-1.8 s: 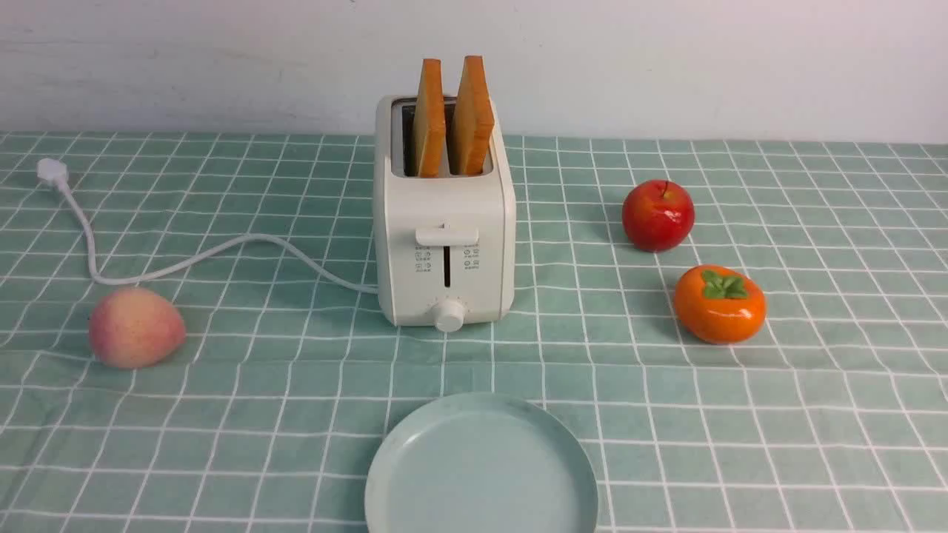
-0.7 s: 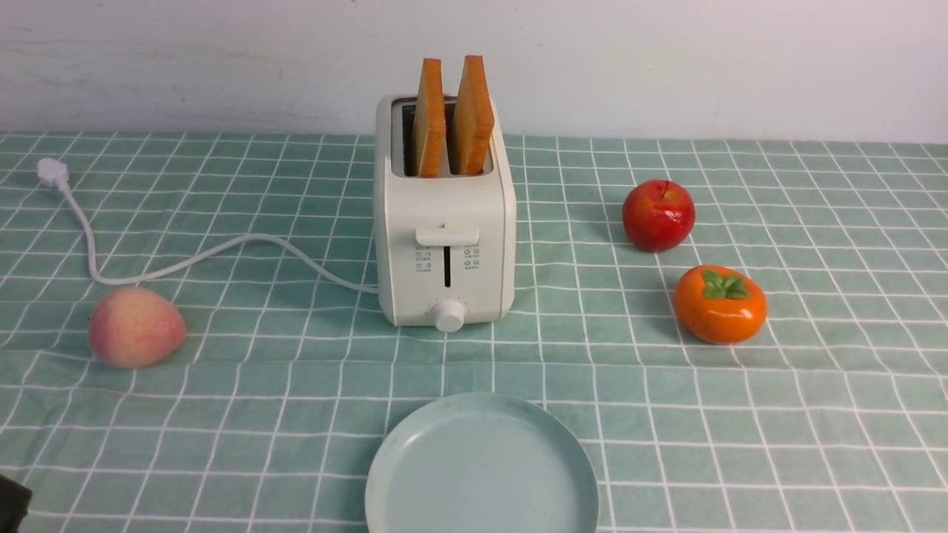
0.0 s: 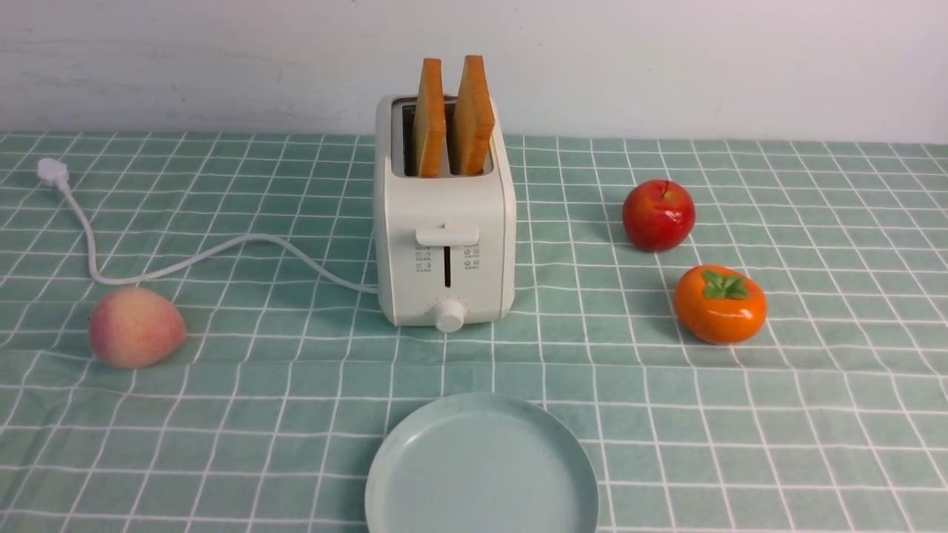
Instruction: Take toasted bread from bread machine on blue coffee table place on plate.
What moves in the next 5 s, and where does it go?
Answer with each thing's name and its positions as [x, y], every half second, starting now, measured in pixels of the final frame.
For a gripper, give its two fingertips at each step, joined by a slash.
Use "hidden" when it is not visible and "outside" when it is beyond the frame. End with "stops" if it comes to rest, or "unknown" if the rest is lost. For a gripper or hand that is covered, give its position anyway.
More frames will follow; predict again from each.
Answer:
toast slice: [430, 124] [430, 124] [430, 124] [426, 124] [423, 123] [441, 194] [471, 312] [502, 430] [506, 481] [493, 489] [487, 492]
robot's left gripper: outside [60, 494]/[60, 494] [219, 310]/[219, 310] [399, 134]/[407, 133] [409, 136]/[459, 135] [382, 57]/[393, 57] [466, 364]/[477, 366] [494, 461]/[504, 461] [403, 466]/[455, 474] [262, 349]/[262, 349] [113, 433]/[113, 433]
robot's right gripper: outside outside [939, 497]/[942, 498] [936, 484]/[940, 484] [935, 484]/[941, 484] [934, 484]/[942, 485] [934, 484]/[942, 485] [933, 485]/[943, 487] [904, 392]/[916, 395] [794, 209]/[805, 212] [540, 93]/[573, 97]

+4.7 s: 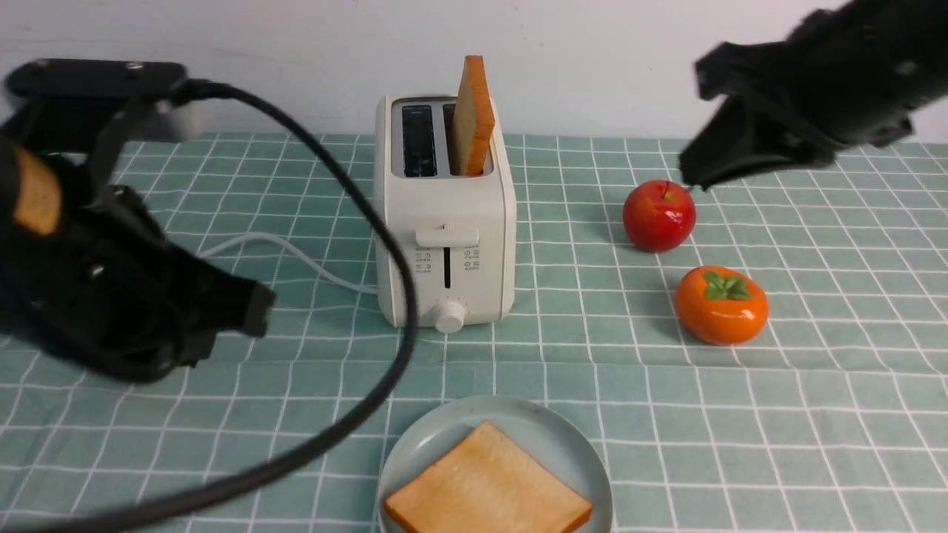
toast slice: [472, 121] [488, 96] [503, 70] [536, 6] [622, 262] [501, 463] [508, 469] [515, 475] [523, 481] stops
robot's left gripper: [201, 334]/[201, 334] [76, 492]/[76, 492] [54, 525]/[54, 525] [53, 525]/[53, 525] [48, 525]/[48, 525] outside outside outside [102, 516]/[102, 516] [110, 496]/[111, 496] [100, 500]/[102, 500]
robot's right gripper: [679, 169]/[692, 171] [497, 76]/[543, 83] [472, 125]/[497, 129] outside [646, 232]/[658, 231] [529, 429]/[538, 429] [522, 405]/[564, 400] [855, 151]/[878, 145] outside outside outside

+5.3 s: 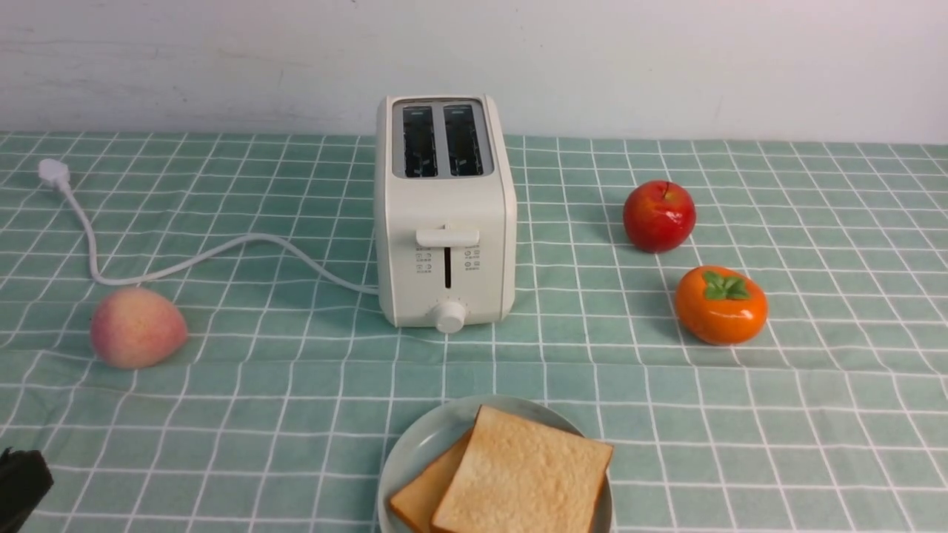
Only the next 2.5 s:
robot's left gripper: [31, 473]/[35, 473] outside outside stops

